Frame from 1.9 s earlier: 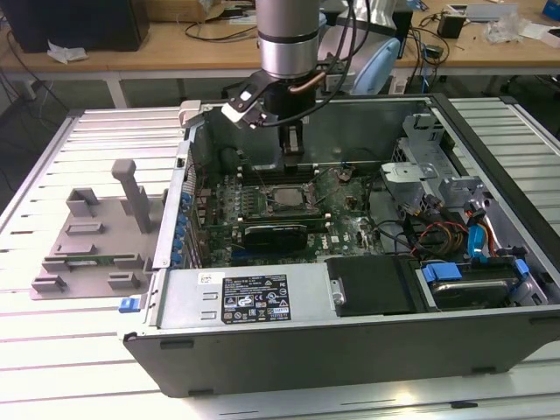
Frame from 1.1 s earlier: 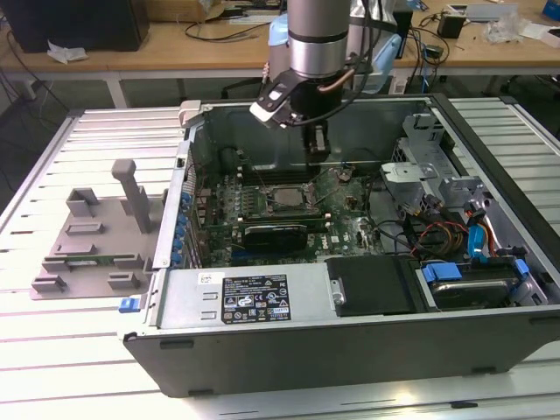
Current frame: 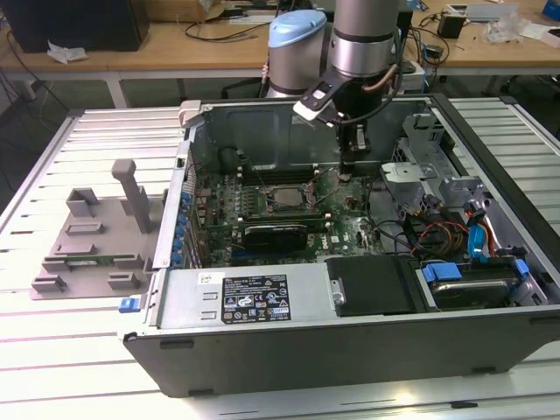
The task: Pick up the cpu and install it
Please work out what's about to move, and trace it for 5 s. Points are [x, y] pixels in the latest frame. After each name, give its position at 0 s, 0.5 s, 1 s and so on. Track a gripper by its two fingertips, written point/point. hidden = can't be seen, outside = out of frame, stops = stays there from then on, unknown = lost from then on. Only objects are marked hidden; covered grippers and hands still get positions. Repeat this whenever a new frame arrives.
metal CPU socket locking lever: [326, 196] [326, 196] [326, 196] [326, 196] [325, 196] [323, 195] [317, 193] [313, 192] [311, 192] stops
gripper: [345, 173]/[345, 173] [349, 176]/[349, 176] [348, 181]/[348, 180] [346, 184]/[346, 183] [345, 184]/[345, 183] [340, 183]/[340, 183] [328, 184]/[328, 183] [318, 184]/[318, 183] [311, 184]/[311, 183] [311, 184]/[311, 183] [306, 186]/[306, 185]

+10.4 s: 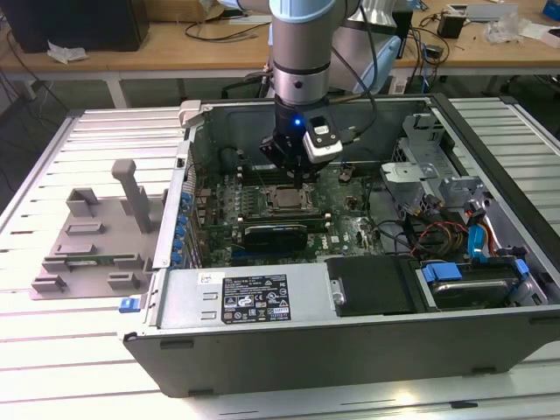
metal CPU socket locking lever: [303, 195] [303, 195] [303, 195] [300, 197] [297, 199] [295, 201] stops
gripper: [299, 186]/[298, 186] [298, 187]/[298, 187] [298, 187]/[298, 187] [297, 190]/[296, 190] [294, 195]/[293, 195] [290, 196]/[289, 196] stops

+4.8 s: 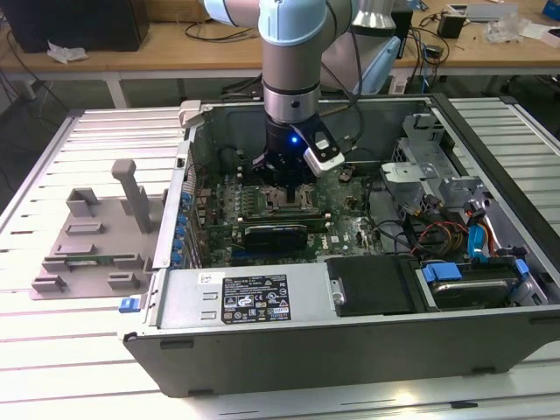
gripper: [290, 199]/[290, 199] [289, 197]/[289, 197] [283, 197]/[282, 197] [277, 199]/[277, 199] [275, 199]/[275, 199] [277, 199]/[276, 199] [278, 199]/[278, 199] [281, 199]/[280, 199] [281, 197]/[281, 197] [281, 193]/[281, 193] [281, 185]/[281, 185]

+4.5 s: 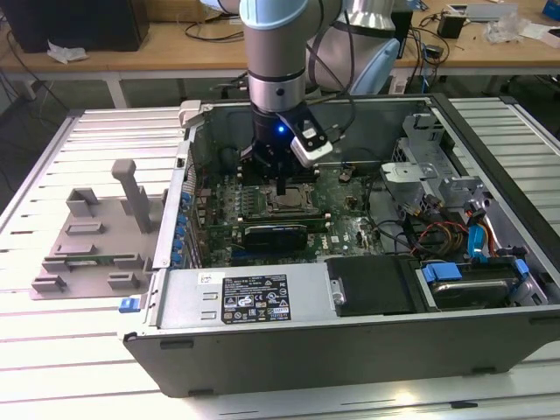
gripper: [281, 193]/[281, 193] [281, 185]/[281, 185] [282, 182]/[281, 182] [294, 182]/[294, 182] [295, 178]/[294, 178] [295, 177]/[294, 177] [295, 177]/[294, 177] [294, 177]/[294, 177] [290, 177]/[289, 177] [275, 177]/[275, 177] [267, 177]/[267, 177]

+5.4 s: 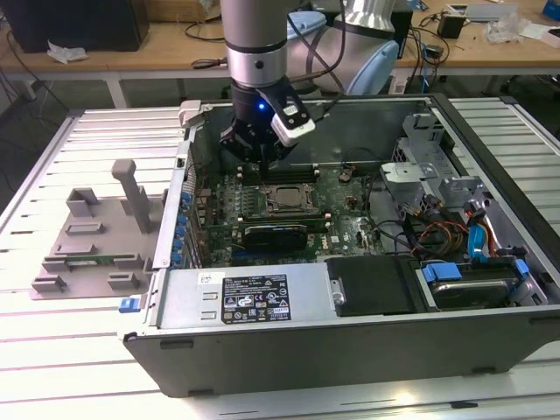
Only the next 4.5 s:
thin metal CPU socket lever: [259, 176] [259, 176] [259, 176] [259, 176] [260, 176] [262, 175] [264, 174] [266, 173] [276, 176] [282, 178]
gripper: [265, 177]/[265, 177] [259, 173]/[259, 173] [246, 171]/[246, 171] [244, 165]/[244, 165] [244, 162]/[244, 162] [244, 163]/[244, 163] [250, 163]/[249, 163] [261, 164]/[261, 164] [272, 164]/[272, 164] [275, 166]/[275, 166]

